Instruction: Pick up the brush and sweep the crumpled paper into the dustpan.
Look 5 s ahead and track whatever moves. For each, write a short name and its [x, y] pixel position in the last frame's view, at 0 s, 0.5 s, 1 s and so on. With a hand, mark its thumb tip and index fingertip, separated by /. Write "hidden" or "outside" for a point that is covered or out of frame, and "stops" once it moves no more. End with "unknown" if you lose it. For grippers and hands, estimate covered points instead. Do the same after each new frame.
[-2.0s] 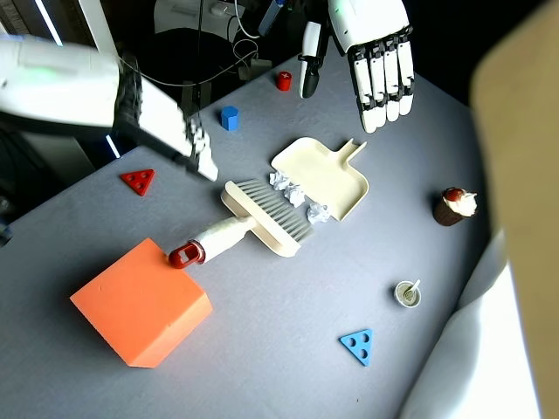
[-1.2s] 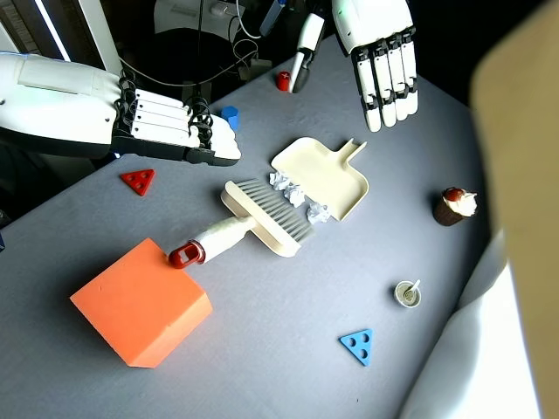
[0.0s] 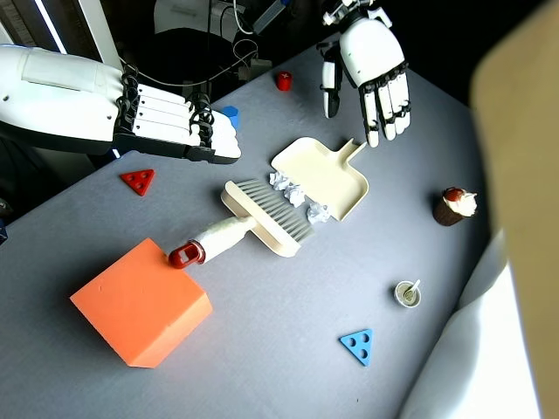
cream dustpan: [321, 177] [321, 177] [321, 177] [321, 177] [319, 170] [314, 165] [319, 169] [325, 175] [332, 182] [325, 181] [326, 181]
left robot hand: [147, 138]/[236, 157] [147, 138]/[235, 158] [147, 138]/[235, 158] [147, 138]/[235, 158] [147, 138]/[235, 157] [147, 136]/[238, 153] [146, 144]/[244, 146] [146, 154]/[250, 138] [146, 164]/[257, 130] [148, 155]/[255, 129] [148, 182]/[252, 121]
right robot hand: [330, 116]/[373, 145] [331, 130]/[376, 158] [329, 137]/[374, 166] [326, 141]/[363, 169] [336, 142]/[351, 154] [338, 142]/[351, 156] [345, 145]/[358, 159] [352, 148]/[366, 163] [360, 152]/[374, 167] [353, 151]/[368, 166] [355, 151]/[369, 167]

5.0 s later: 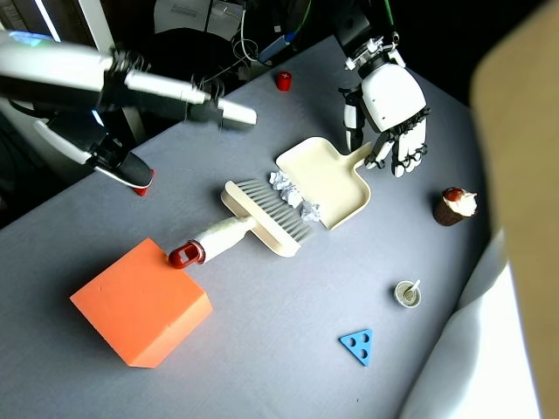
left robot hand: [148, 182]/[252, 121] [155, 173]/[247, 92] [162, 196]/[251, 108] [163, 192]/[247, 115] [162, 194]/[239, 136] [166, 214]/[223, 182] [183, 219]/[236, 206] [199, 234]/[245, 233] [205, 236]/[264, 246] [212, 242]/[273, 256] [217, 252]/[262, 259]
right robot hand: [355, 151]/[369, 167] [355, 152]/[369, 168] [353, 153]/[367, 168] [351, 153]/[367, 167] [350, 154]/[367, 167] [345, 154]/[362, 167] [342, 151]/[359, 165] [345, 147]/[361, 161] stops

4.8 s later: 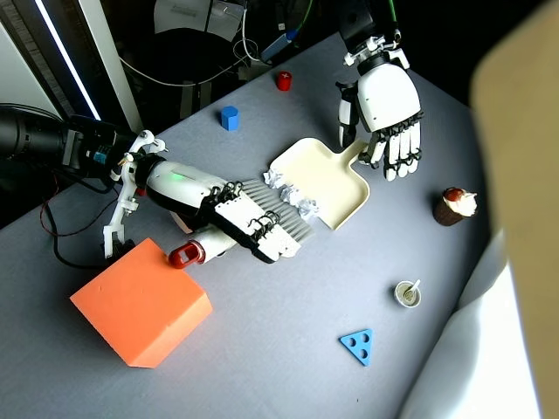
cream brush with red handle tip: [250, 223] [236, 219] [224, 226] [229, 192] [237, 164] [245, 146] [244, 189] [265, 187] [282, 181] [294, 177] [297, 178]
crumpled paper ball: [308, 209] [307, 211] [307, 211] [307, 212] [306, 212] [304, 213] [303, 214] [309, 211] [325, 207] [336, 204] hidden
large orange block: [141, 304] [136, 309] [136, 316] stops
left robot hand: [218, 249]/[271, 260] [215, 260]/[243, 257] [207, 270]/[224, 252] [234, 243]/[243, 212] [257, 212]/[254, 176] [271, 181]/[255, 147] [249, 222]/[238, 192] [269, 221]/[259, 193] [288, 217]/[276, 191] [302, 214]/[290, 189] [308, 214]/[297, 188]

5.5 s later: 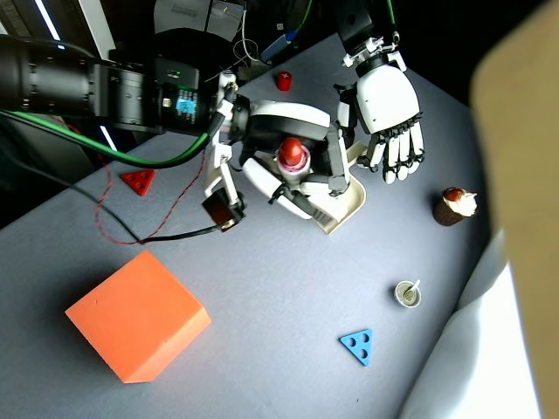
cream brush with red handle tip: [301, 179] [303, 169] [300, 166] [299, 168] [304, 165] [301, 168] [298, 171] [295, 175] [274, 164] [248, 158] [234, 168]
left robot hand: [314, 215]/[305, 187] [317, 203]/[306, 173] [315, 199]/[302, 168] [312, 200]/[300, 171] [317, 197]/[304, 169] [314, 199]/[301, 170] [311, 202]/[298, 171] [309, 208]/[294, 177] [292, 201]/[273, 160] [266, 195]/[246, 155] [237, 196]/[247, 155]
right robot hand: [345, 149]/[360, 165] [346, 149]/[360, 165] [346, 149]/[360, 165] [345, 149]/[359, 165] [346, 148]/[359, 164] [345, 148]/[359, 164] [345, 148]/[360, 163] [345, 148]/[360, 163] [345, 149]/[361, 163] [344, 149]/[361, 163] [348, 151]/[378, 176]

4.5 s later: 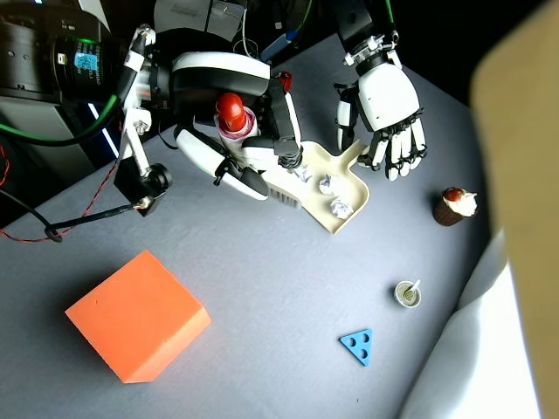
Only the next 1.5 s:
cream brush with red handle tip: [248, 158] [234, 168] [221, 189] [216, 210]
left robot hand: [266, 195]/[246, 155] [237, 196]/[247, 155] [210, 193]/[265, 150] [194, 188]/[293, 144]
right robot hand: [344, 149]/[361, 163] [348, 151]/[378, 176] [352, 146]/[391, 177] [355, 136]/[395, 168]

